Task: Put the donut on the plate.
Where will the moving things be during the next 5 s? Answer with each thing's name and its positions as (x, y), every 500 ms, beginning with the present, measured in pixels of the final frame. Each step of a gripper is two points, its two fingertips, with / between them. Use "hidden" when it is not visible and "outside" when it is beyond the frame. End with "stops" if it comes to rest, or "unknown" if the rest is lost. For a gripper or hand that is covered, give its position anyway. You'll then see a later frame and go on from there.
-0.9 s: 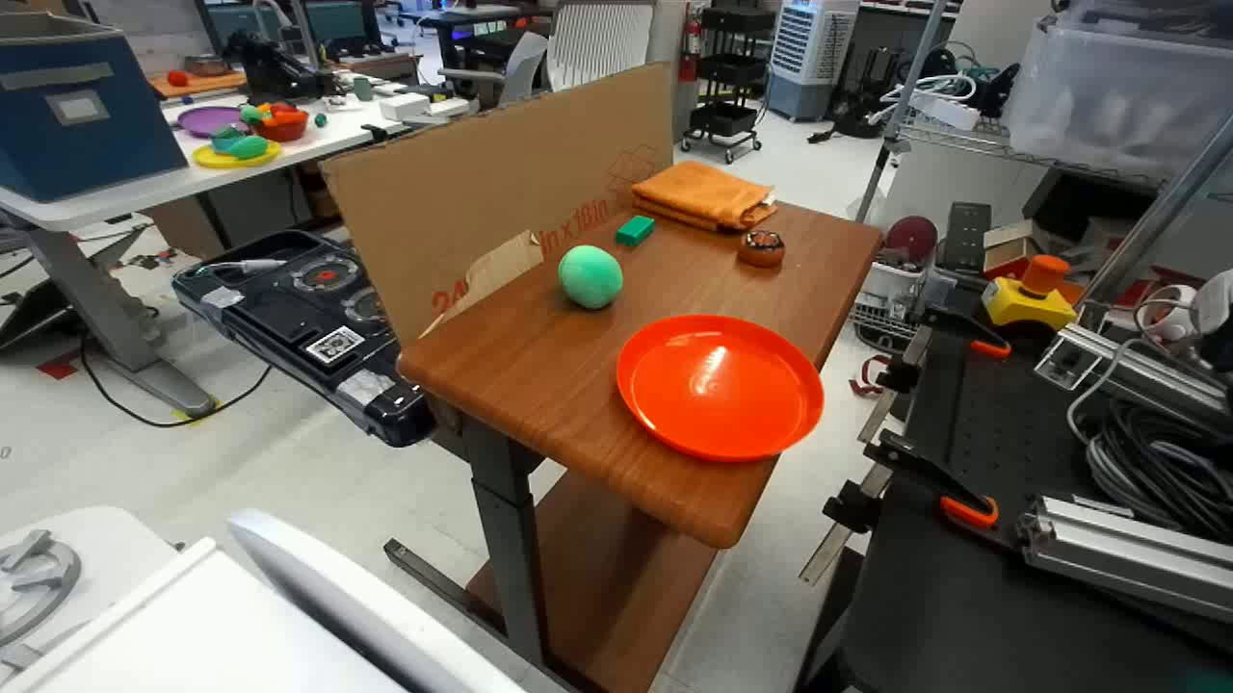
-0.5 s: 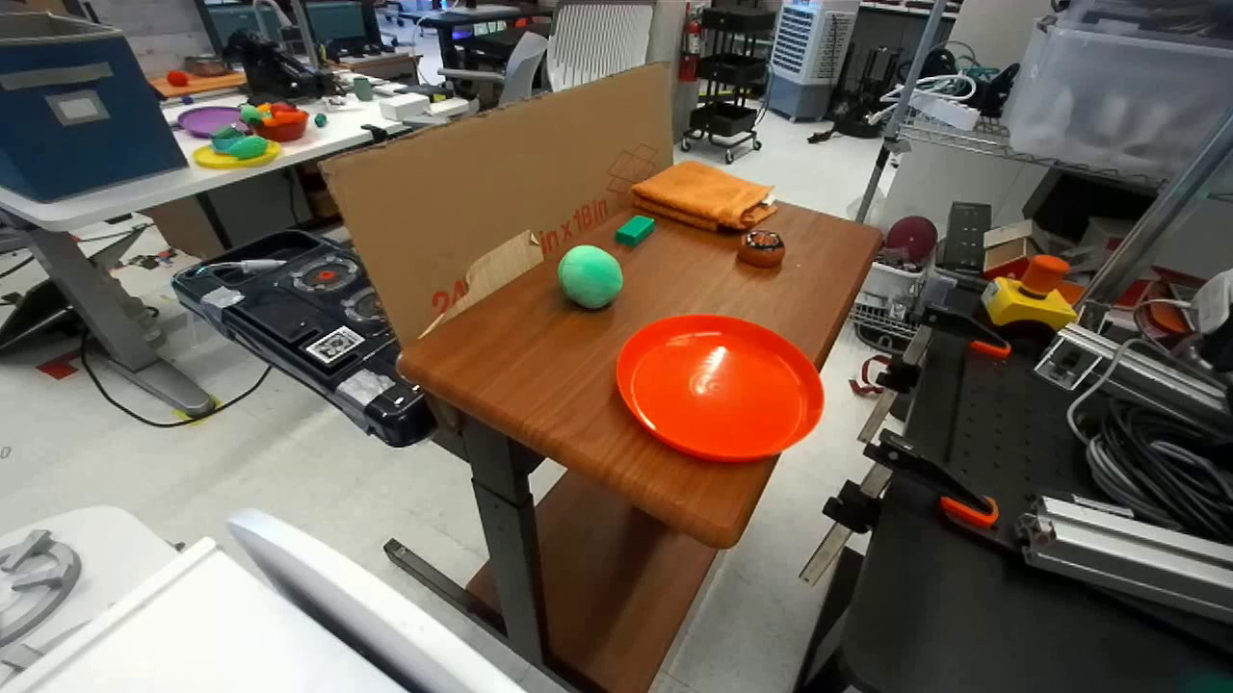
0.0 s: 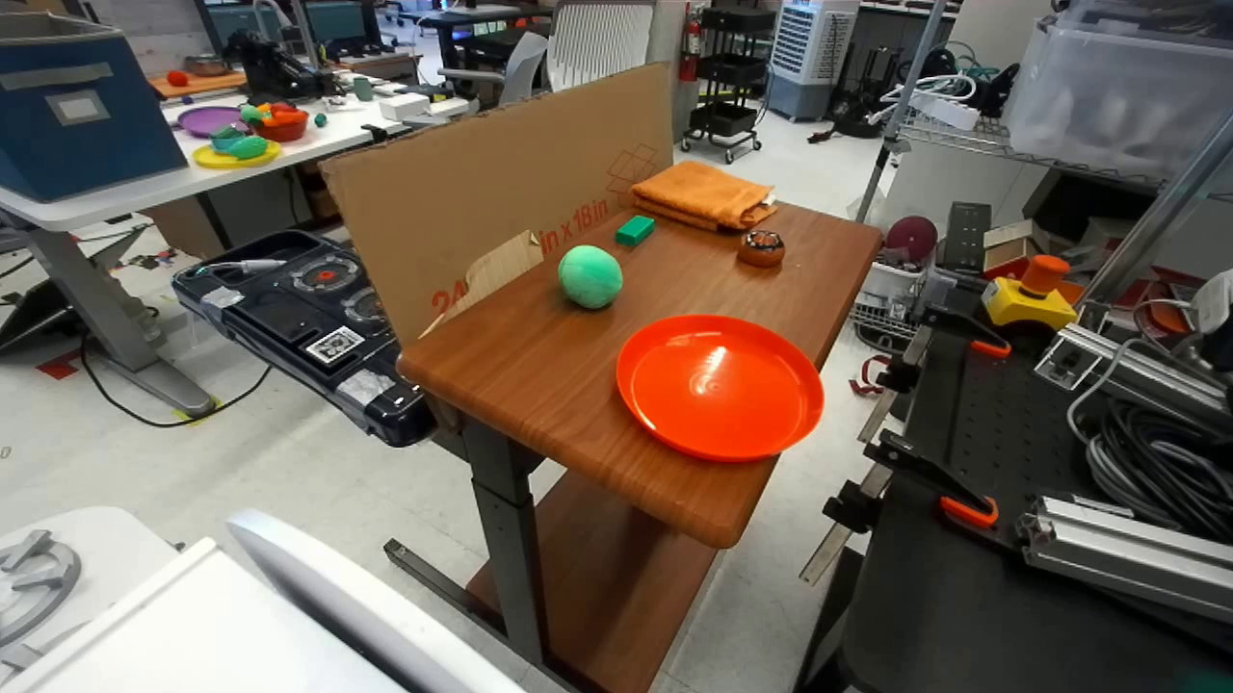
black robot gripper: outside outside outside outside (803, 117)/(869, 112) (775, 195)/(840, 180) (755, 231)/(821, 212) (743, 249)/(808, 231) (726, 256)/(792, 235) (728, 260)/(783, 242) (730, 264)/(774, 248)

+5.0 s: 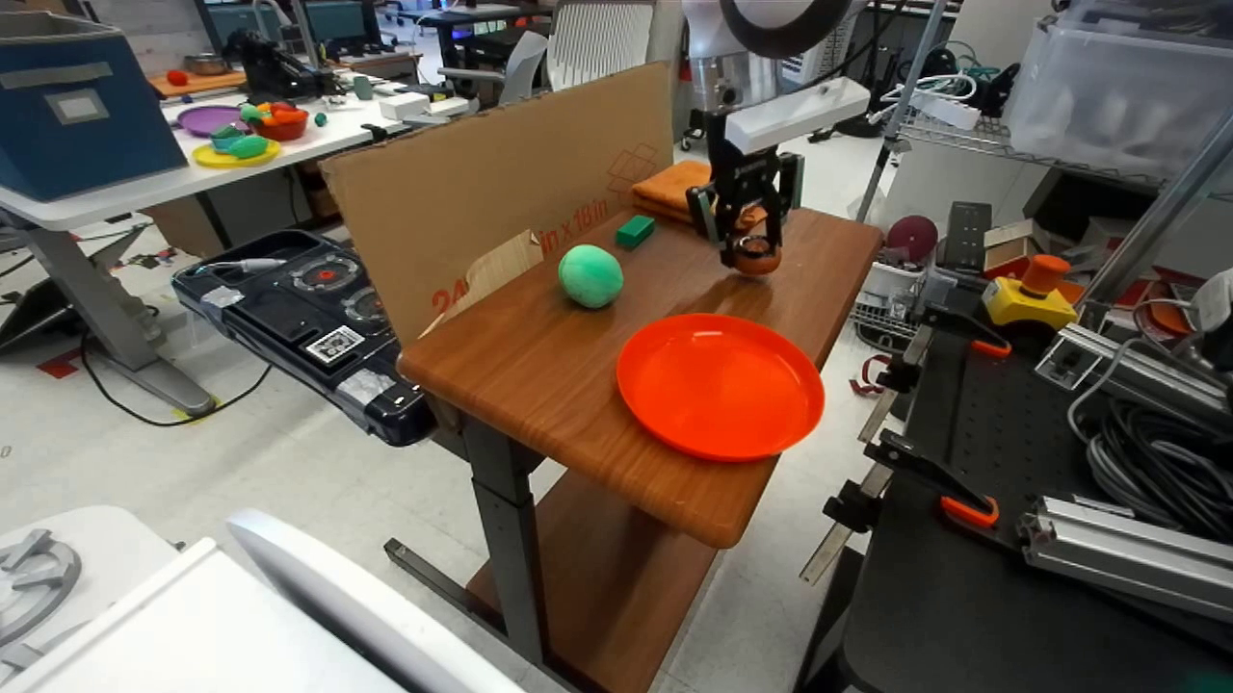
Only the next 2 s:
chocolate donut: (757, 256) (788, 299) (773, 327) (747, 351) (721, 375)
black robot gripper: (730, 264)/(774, 248) (756, 315)/(800, 287) (742, 346)/(788, 307) (718, 371)/(767, 323) (694, 397)/(746, 339)

